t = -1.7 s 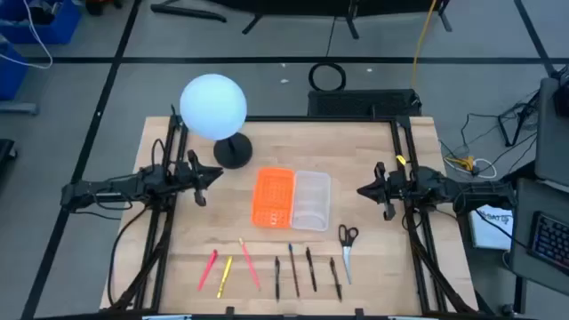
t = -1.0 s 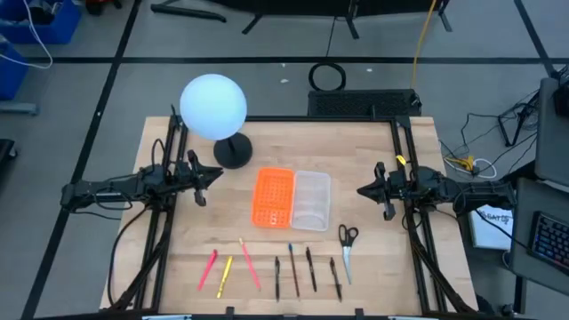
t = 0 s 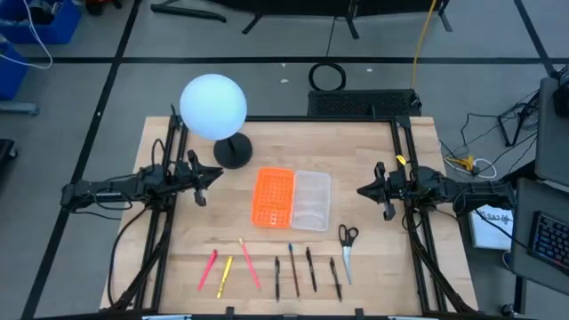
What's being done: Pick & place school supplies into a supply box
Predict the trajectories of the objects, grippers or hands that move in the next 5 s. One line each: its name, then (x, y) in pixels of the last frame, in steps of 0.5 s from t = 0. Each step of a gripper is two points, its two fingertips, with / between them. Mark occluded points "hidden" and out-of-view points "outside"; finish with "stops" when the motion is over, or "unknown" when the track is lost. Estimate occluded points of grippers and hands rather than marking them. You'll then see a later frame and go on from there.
robot's left gripper: (223, 169)/(224, 172) (223, 169)/(224, 172) (223, 169)/(224, 172) (223, 169)/(224, 172) (223, 169)/(224, 172) (223, 169)/(224, 172) (223, 168)/(223, 171) (221, 167)/(222, 170) (219, 173)/(220, 174) (200, 225)/(205, 228) (201, 269)/(213, 274)

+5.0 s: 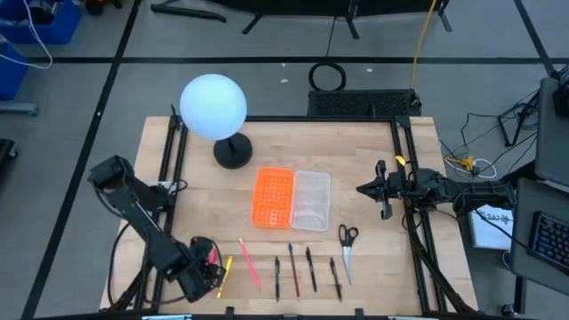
pink pen: (207, 270) (208, 270) (209, 269) (217, 260) (229, 244) (260, 230) stops
robot's left gripper: (201, 269)/(213, 274) (196, 273)/(207, 280) (202, 277)/(207, 279) (210, 267)/(211, 268) (228, 252)/(228, 252) (250, 236)/(251, 236) (230, 209)/(230, 209) (229, 214)/(229, 214) (224, 221)/(224, 221) (218, 218)/(218, 218) (219, 206)/(219, 206)
robot's right gripper: (356, 190)/(356, 190) (356, 190)/(356, 190) (356, 189)/(356, 189) (356, 189)/(356, 189) (356, 189)/(356, 189) (356, 190)/(356, 190) (356, 190)/(356, 190) (356, 189)/(356, 189) (358, 185)/(358, 185) (359, 176)/(359, 176) (359, 169)/(359, 169)

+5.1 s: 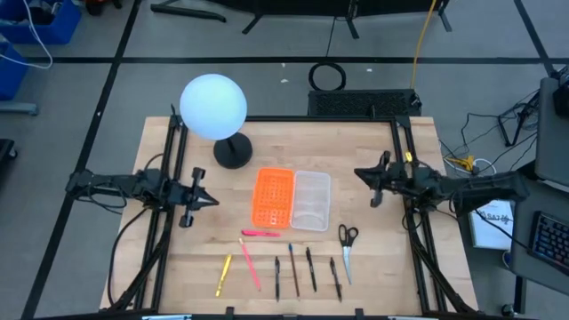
black-handled scissors: (347, 250) (347, 250) (347, 250) (347, 250) (346, 250) (346, 250) (345, 250) (346, 248) (345, 240) (339, 227) (319, 207)
robot's left gripper: (219, 202)/(219, 204) (223, 183)/(223, 185) stops
robot's right gripper: (356, 167)/(356, 167) (328, 188)/(328, 188) (339, 227)/(339, 227) (347, 241)/(350, 241) (341, 235)/(354, 232) (342, 235)/(351, 232) (339, 234)/(347, 232) (351, 233)/(353, 233) (347, 224)/(349, 223) (338, 212)/(339, 212) (316, 194)/(317, 194)

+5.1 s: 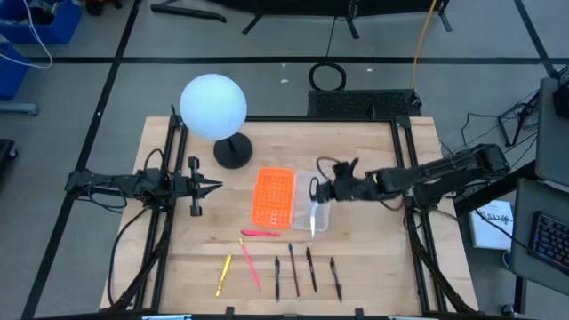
black-handled scissors: (314, 203) (312, 190) (311, 197) stops
robot's left gripper: (223, 183)/(223, 185) (223, 182)/(223, 184) (223, 182)/(223, 184) (223, 182)/(223, 184) (223, 182)/(223, 184) (223, 182)/(223, 184) (220, 167)/(221, 169) (225, 178)/(225, 179) stops
robot's right gripper: (315, 186)/(316, 186) (311, 182)/(312, 182) (309, 184)/(314, 184) (308, 180)/(315, 178) (328, 181)/(331, 178) (337, 192)/(337, 192) (341, 191)/(341, 191) (341, 192)/(341, 192) (329, 208)/(329, 208) (277, 231)/(277, 231) (259, 238)/(259, 234)

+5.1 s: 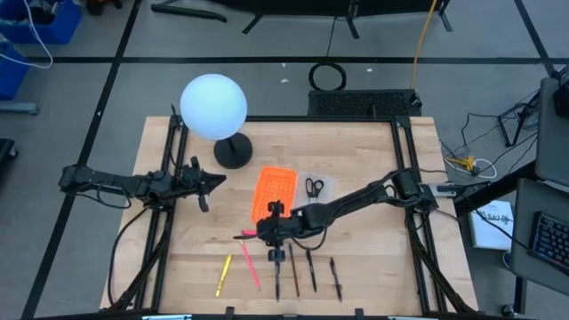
pink pen: (260, 234) (260, 234) (260, 234) (260, 234) (259, 236) (258, 237) (268, 227) (296, 205) (308, 197) stops
robot's right gripper: (260, 237)/(260, 231) (262, 243)/(262, 234) (264, 240)/(263, 232) (265, 240)/(264, 232) (266, 241)/(266, 240) (262, 238)/(262, 237) (274, 221)/(274, 220) (312, 189)/(313, 188) (302, 198)/(303, 198) (307, 196)/(309, 196) (302, 195)/(308, 194)

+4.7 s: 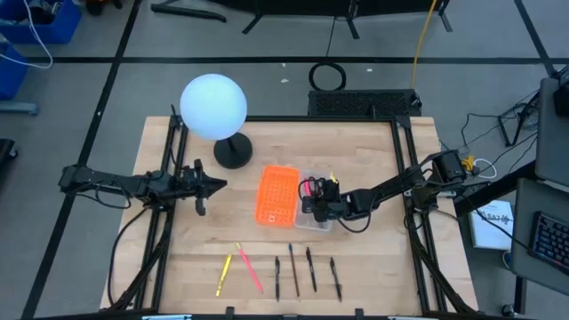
robot's left gripper: (227, 182)/(227, 183) (227, 183)/(228, 184) (228, 190)/(228, 191) (229, 193)/(228, 195) (228, 185)/(228, 187) (225, 173)/(225, 175) (227, 182)/(228, 183) (226, 190)/(226, 190) (224, 243)/(224, 243) (223, 273)/(227, 276) (219, 276)/(231, 283)
robot's right gripper: (306, 198)/(310, 198) (303, 191)/(308, 188) (324, 197)/(324, 197) (329, 201)/(329, 201) (340, 192)/(340, 192) (343, 184)/(343, 184) (350, 191)/(350, 191) stops

